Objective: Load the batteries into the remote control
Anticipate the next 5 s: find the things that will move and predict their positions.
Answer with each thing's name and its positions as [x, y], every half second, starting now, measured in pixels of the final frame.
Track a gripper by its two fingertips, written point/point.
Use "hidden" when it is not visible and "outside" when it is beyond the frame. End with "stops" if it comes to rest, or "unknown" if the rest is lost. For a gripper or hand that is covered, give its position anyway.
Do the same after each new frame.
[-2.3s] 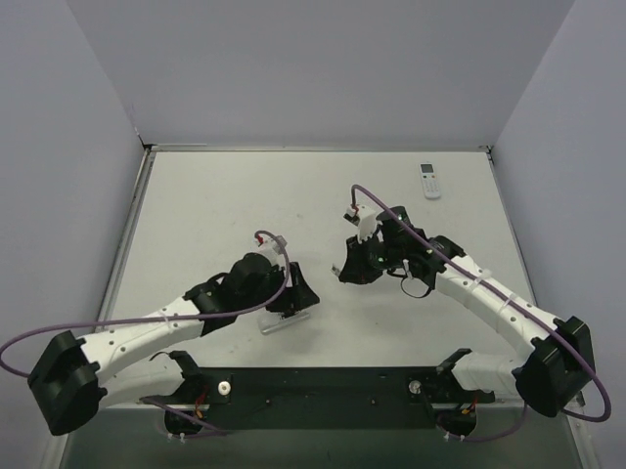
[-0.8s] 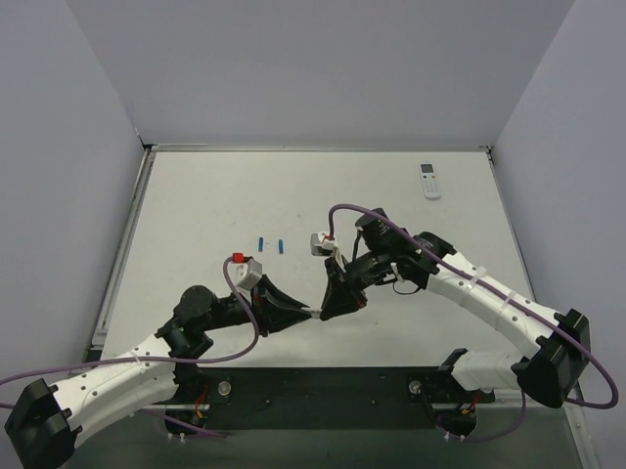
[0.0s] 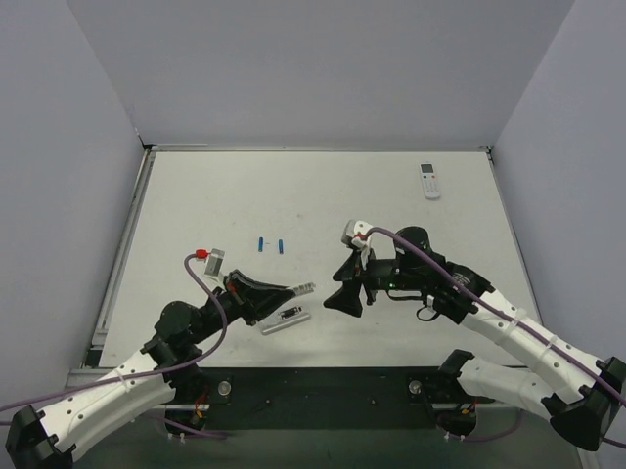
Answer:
small white battery cover: [303, 288] [292, 280] [291, 281] [291, 281] [302, 285] [303, 295] [294, 306] [289, 310] stops
robot's left gripper: [292, 289]/[292, 289] [283, 283]/[283, 283] [285, 282]/[285, 282] [284, 281]/[284, 281] [265, 292]/[276, 287] [239, 320]/[260, 311] [239, 328]/[258, 320] [245, 330]/[261, 323] [250, 330]/[264, 324] stops
robot's right gripper: [324, 303]/[332, 279] [303, 276]/[311, 268] [298, 273]/[302, 270] [297, 277]/[298, 276] [311, 275]/[313, 274] [307, 293]/[310, 293] [297, 304]/[300, 304] [295, 304]/[298, 304] stops

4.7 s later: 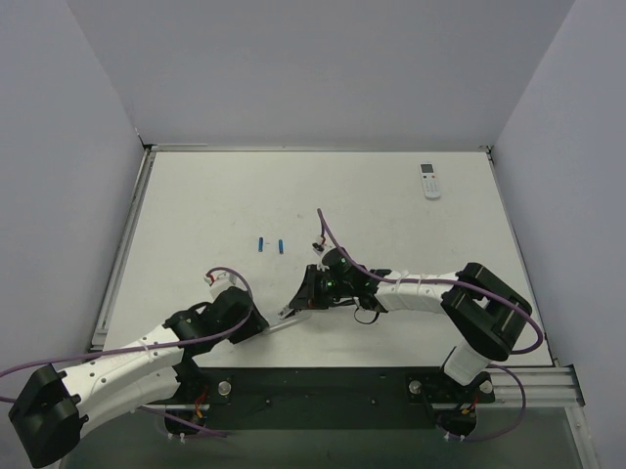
robot's right gripper: [290, 306]/[293, 306] [290, 308]/[293, 308] [290, 308]/[293, 308] [289, 311]/[298, 312] [280, 310]/[300, 311] [286, 313]/[308, 312] [297, 304]/[305, 303] [300, 305]/[305, 304] [300, 309]/[303, 308] stops

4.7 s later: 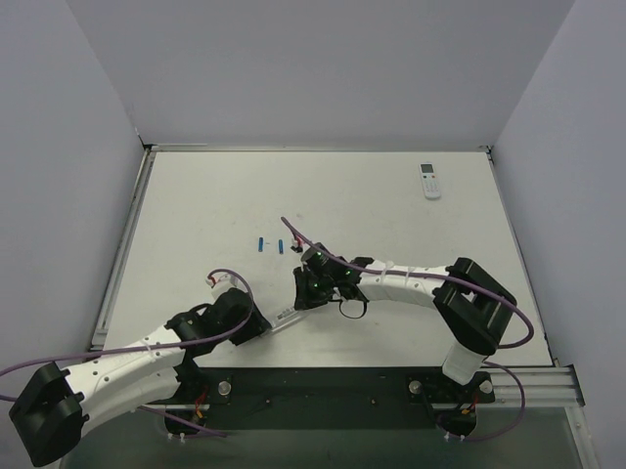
robot's left gripper: [256, 331]/[269, 325] [256, 330]/[269, 324] [255, 330]/[267, 324] [250, 327]/[263, 320] [242, 320]/[258, 311] [237, 312]/[257, 304] [239, 308]/[261, 304] [265, 304]/[288, 309] [267, 310]/[289, 315] [215, 279]/[239, 273] [156, 283]/[179, 274]
robot's right gripper: [295, 308]/[298, 307] [296, 309]/[299, 307] [292, 311]/[299, 307] [288, 312]/[298, 304] [291, 316]/[309, 300] [301, 303]/[332, 280] [316, 293]/[344, 281] [317, 296]/[344, 285] [322, 296]/[349, 284] [302, 300]/[315, 272] [290, 331]/[287, 302]

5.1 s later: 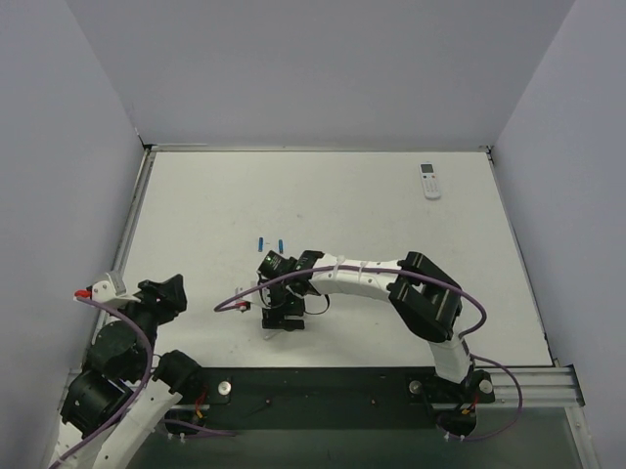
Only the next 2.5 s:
white remote control with battery compartment: [281, 322] [297, 310] [361, 281] [375, 275] stops
robot's left gripper: [155, 284]/[178, 275] [155, 285]/[179, 275] [143, 293]/[171, 279] [134, 296]/[161, 279] [130, 299]/[159, 280] [129, 290]/[158, 270]
robot's right gripper: [289, 329]/[286, 304] [305, 311]/[310, 296] [368, 281]/[388, 277] [394, 241]/[433, 243] [475, 249]/[517, 269] [478, 255]/[521, 276]

